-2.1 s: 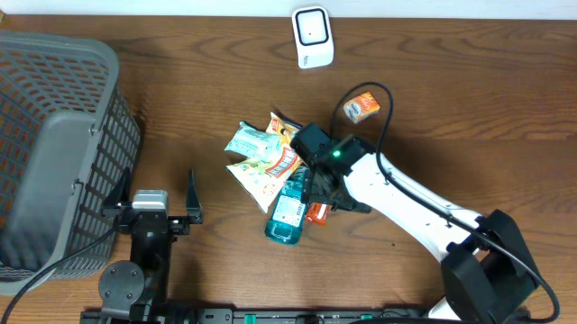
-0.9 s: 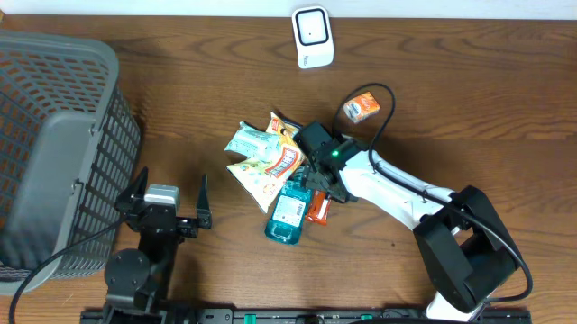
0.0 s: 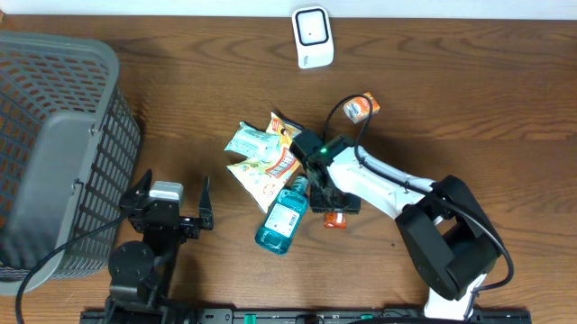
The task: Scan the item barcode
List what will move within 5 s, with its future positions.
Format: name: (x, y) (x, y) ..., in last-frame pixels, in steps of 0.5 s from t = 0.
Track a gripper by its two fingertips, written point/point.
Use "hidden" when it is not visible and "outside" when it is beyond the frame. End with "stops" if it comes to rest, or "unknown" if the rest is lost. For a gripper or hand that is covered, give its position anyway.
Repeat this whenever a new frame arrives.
red snack bar: (334, 194) (343, 193) hidden hidden hidden hidden (350, 160) (359, 154) (367, 154) (357, 163) (327, 170)
robot's left gripper: (152, 171)/(204, 177) (157, 182)/(207, 189) stops
robot's right gripper: (327, 208)/(348, 209) (348, 201)/(365, 198) (371, 189)/(388, 182) (363, 171)/(382, 162) (327, 180)/(352, 163) (336, 180)/(362, 165) (351, 175)/(375, 159) (352, 164)/(381, 143) (355, 163)/(372, 151) (354, 170)/(354, 170) (308, 161)/(308, 161)

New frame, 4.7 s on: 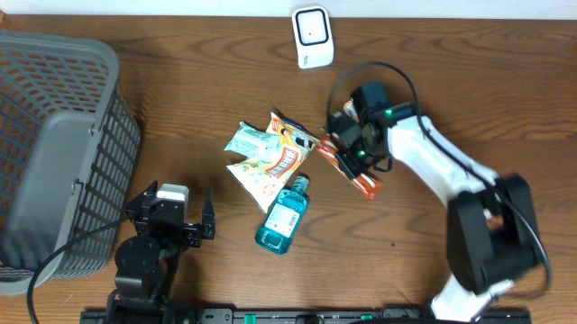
red snack bar: (350, 167) (312, 172) hidden hidden hidden hidden hidden hidden (295, 233) (331, 235) (333, 203)
robot's right gripper: (340, 165)/(340, 165) (300, 175)/(308, 165) (291, 174)/(320, 147) (308, 180)/(342, 154) (322, 200)/(354, 174) (337, 190)/(345, 183) (349, 184)/(349, 184) (318, 177)/(318, 177) (308, 222)/(308, 222) (327, 216)/(327, 216) (328, 189)/(328, 189)

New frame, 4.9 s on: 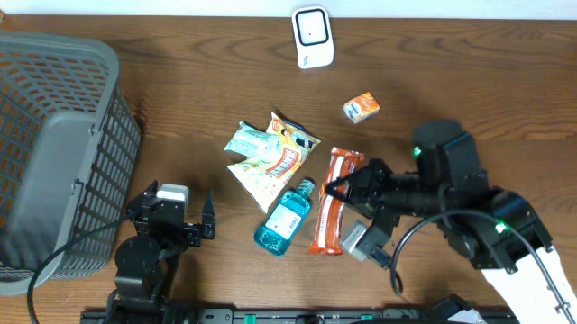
red snack bar: (335, 201) (323, 213) (303, 172) (288, 86) (303, 41) (307, 37) (312, 44) (346, 65) (465, 89) hidden hidden
robot's right gripper: (328, 188)/(328, 188) (322, 206)/(322, 206) (297, 174)/(297, 174) (281, 89)/(281, 89) (300, 42)/(300, 42) (302, 34)/(302, 34) (304, 46)/(304, 46) (331, 63)/(331, 63) (474, 50)/(474, 50) outside outside

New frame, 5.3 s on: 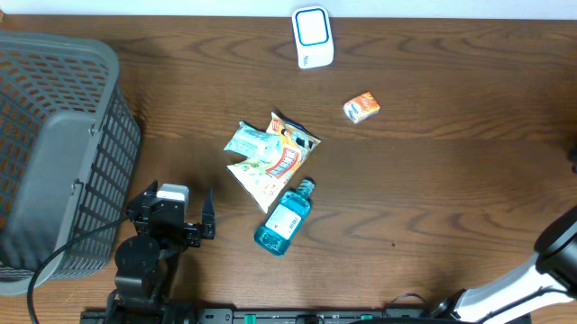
small orange tissue pack: (362, 107) (362, 107) (362, 107) (361, 108) (348, 109) (316, 132) (298, 184) (299, 225) (307, 250) (304, 243) hidden
robot's right gripper: outside (461, 62)/(496, 76) (356, 94)/(378, 105) (362, 104)/(371, 114) (344, 99)/(344, 99) (320, 125)/(320, 125) (298, 187)/(298, 187) (301, 224)/(301, 224) (310, 250)/(310, 250) (306, 243)/(306, 243) (295, 167)/(295, 167)

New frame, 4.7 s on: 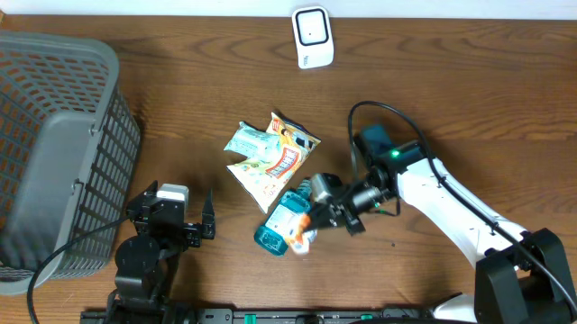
small orange tissue pack: (300, 234) hidden hidden hidden hidden hidden hidden hidden hidden (575, 167) (575, 167)
robot's right gripper: (300, 228)/(300, 228) (301, 121)/(301, 121) (334, 74)/(334, 74) (321, 21)/(321, 21) (317, 24)/(317, 24) (343, 37)/(343, 37) (496, 83)/(496, 83) outside (575, 154)/outside (571, 117)/outside (412, 65)/(446, 88)

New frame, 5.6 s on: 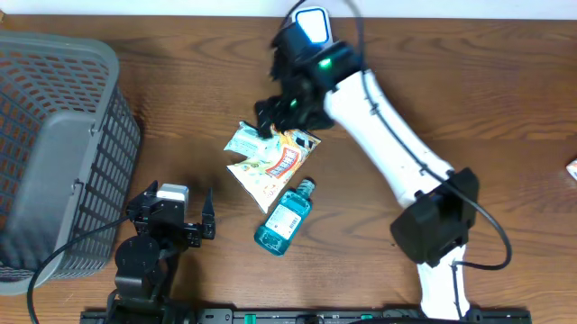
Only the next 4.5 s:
teal mouthwash bottle: (285, 218) (285, 218) (285, 218) (290, 220) (295, 223) (301, 227) stops
yellow snack bag: (275, 160) (275, 160) (275, 160) (270, 164) (274, 167) (310, 166) (332, 164) (344, 162) stops
light teal wipes packet: (252, 143) (252, 143) (252, 143) (240, 143) (231, 142) stops
robot's right gripper: (259, 136)/(301, 129) (246, 156)/(290, 145) (252, 163)/(293, 171) (276, 171)/(285, 176) (277, 180)/(277, 180) (337, 169)/(337, 169) (359, 167)/(360, 167) (353, 166)/(364, 169) (363, 178)/(363, 178) (354, 187)/(354, 187)

